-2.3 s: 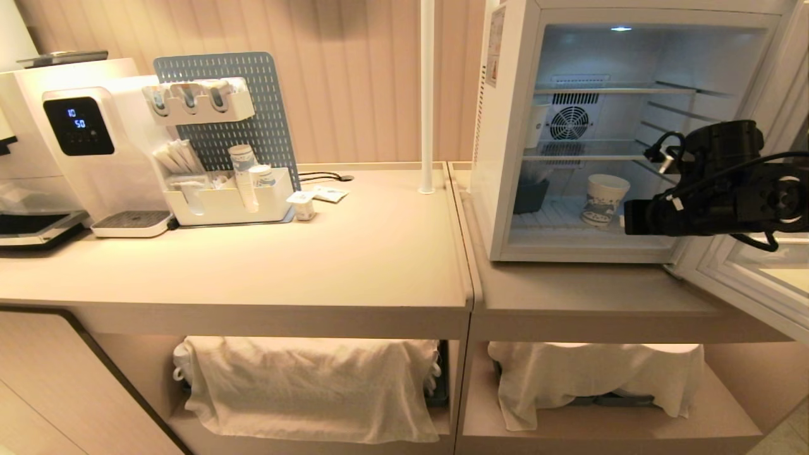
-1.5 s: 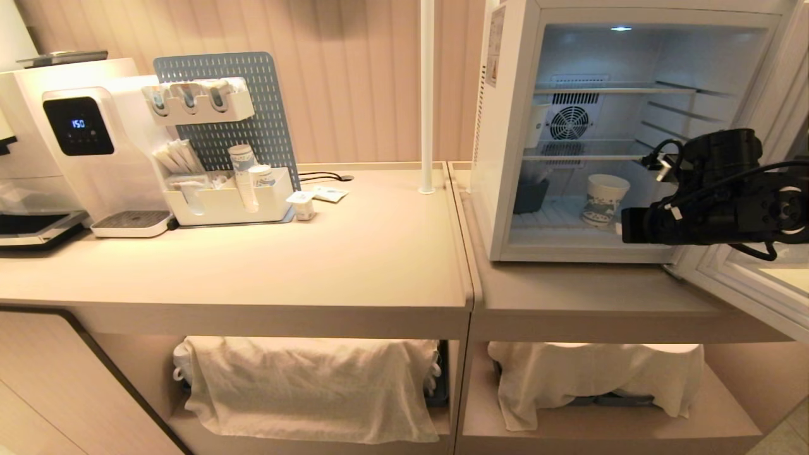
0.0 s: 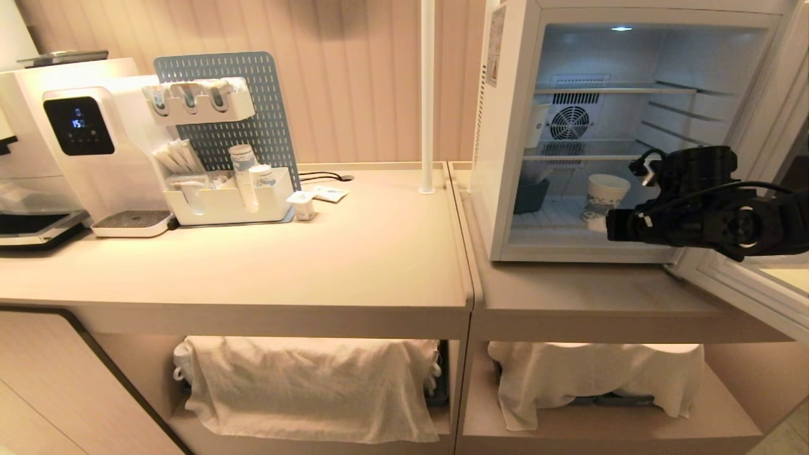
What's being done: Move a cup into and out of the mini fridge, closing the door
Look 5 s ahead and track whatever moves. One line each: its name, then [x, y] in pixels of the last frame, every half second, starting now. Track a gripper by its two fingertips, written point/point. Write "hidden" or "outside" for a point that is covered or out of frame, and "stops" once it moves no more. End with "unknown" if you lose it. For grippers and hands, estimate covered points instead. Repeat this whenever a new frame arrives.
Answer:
robot's right gripper: [589, 221]/[627, 221] [588, 204]/[635, 204] [585, 211]/[634, 211] [580, 205]/[629, 206] [578, 205]/[626, 206] [597, 205]/[606, 205] [607, 209]/[608, 209] [609, 209]/[610, 209] [603, 215]/[605, 215] [598, 199]/[599, 199] [593, 195]/[595, 194]

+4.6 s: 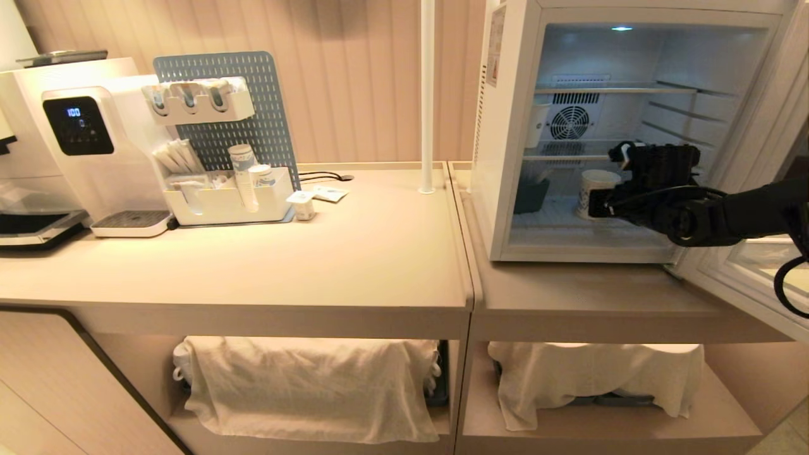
white paper cup with blue pattern: [595, 195] [595, 195] [595, 195] [595, 195] [595, 195] [597, 195] [602, 195] [609, 197] [620, 205] [642, 216] hidden
robot's right gripper: [597, 193]/[598, 193] [593, 195]/[595, 195] [581, 199]/[611, 197] [577, 190]/[619, 188] [568, 188]/[613, 186] [563, 193]/[608, 191] [586, 190]/[615, 189] [591, 190]/[614, 189] [595, 201]/[619, 199] [624, 219]/[652, 215] [695, 299]/[731, 290]

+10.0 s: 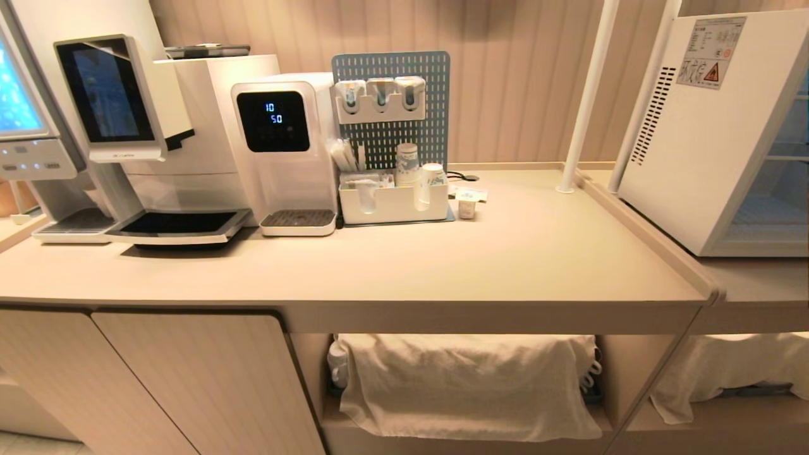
white paper cup with blue pattern: hidden hidden hidden hidden hidden [798, 348] [635, 238] [554, 210] [535, 219] [528, 233] [519, 240]
robot's right gripper: outside outside outside outside outside outside [598, 223]/[622, 226] [530, 207]/[551, 203] [506, 235]/[527, 229] [500, 237]/[521, 231] [501, 242]/[522, 236]

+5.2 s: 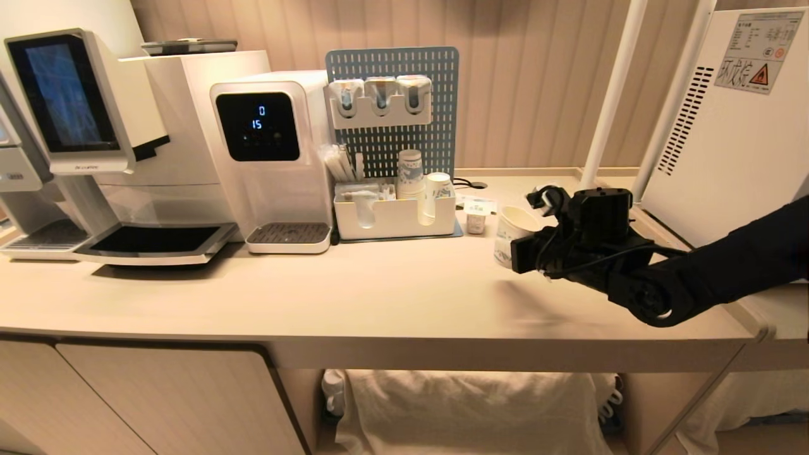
white paper cup with blue pattern: [514, 239] [507, 254] [504, 260] stops
robot's right gripper: [496, 239]/[517, 233] [487, 254]/[507, 247] [485, 261]/[506, 254] [478, 265]/[513, 253] [487, 271]/[530, 256] [521, 269]/[550, 258] [635, 269]/[637, 269] outside outside outside outside

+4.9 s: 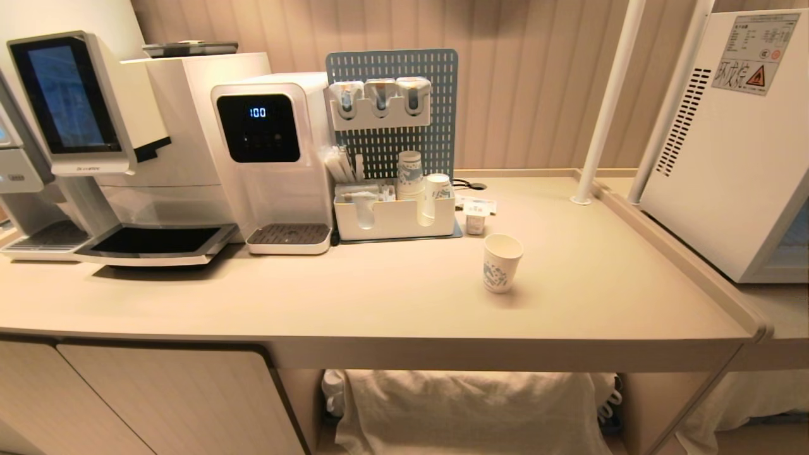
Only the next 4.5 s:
white paper cup with blue pattern: [502, 263] [485, 264] [467, 265] [419, 267] [365, 268] [311, 270] [270, 270] [231, 270] [229, 257] [237, 245]

